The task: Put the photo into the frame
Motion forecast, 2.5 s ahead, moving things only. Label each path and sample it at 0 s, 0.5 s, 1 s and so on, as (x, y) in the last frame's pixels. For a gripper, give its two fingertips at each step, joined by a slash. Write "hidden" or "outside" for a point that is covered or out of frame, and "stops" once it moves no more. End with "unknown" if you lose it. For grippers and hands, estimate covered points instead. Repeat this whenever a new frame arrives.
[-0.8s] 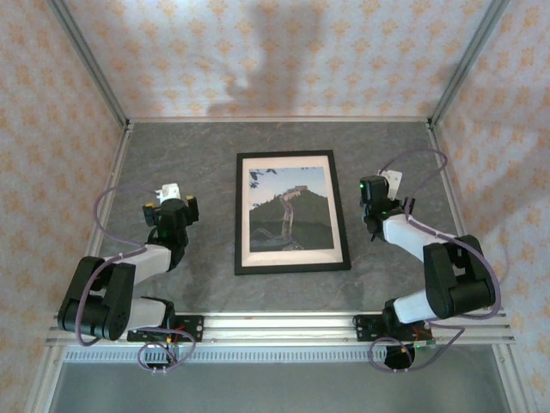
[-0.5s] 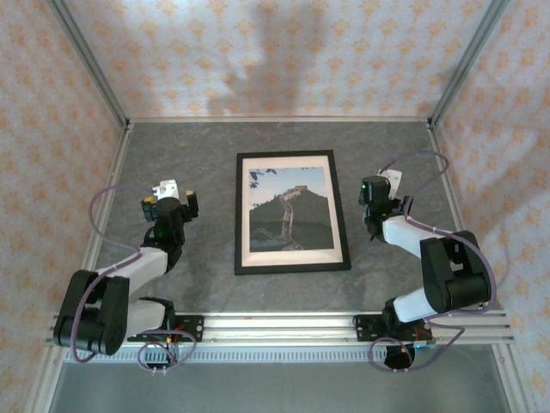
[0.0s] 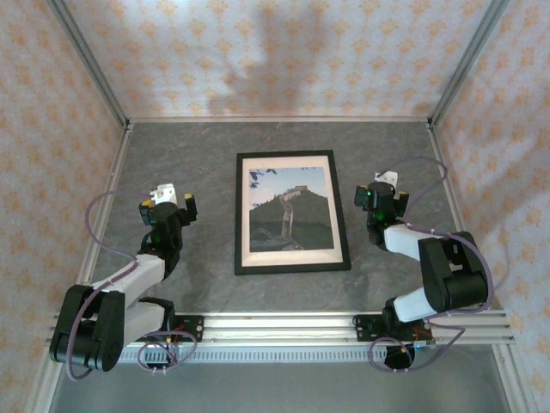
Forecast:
robot's left gripper: (152, 201)/(184, 196) (165, 194)/(195, 192) stops

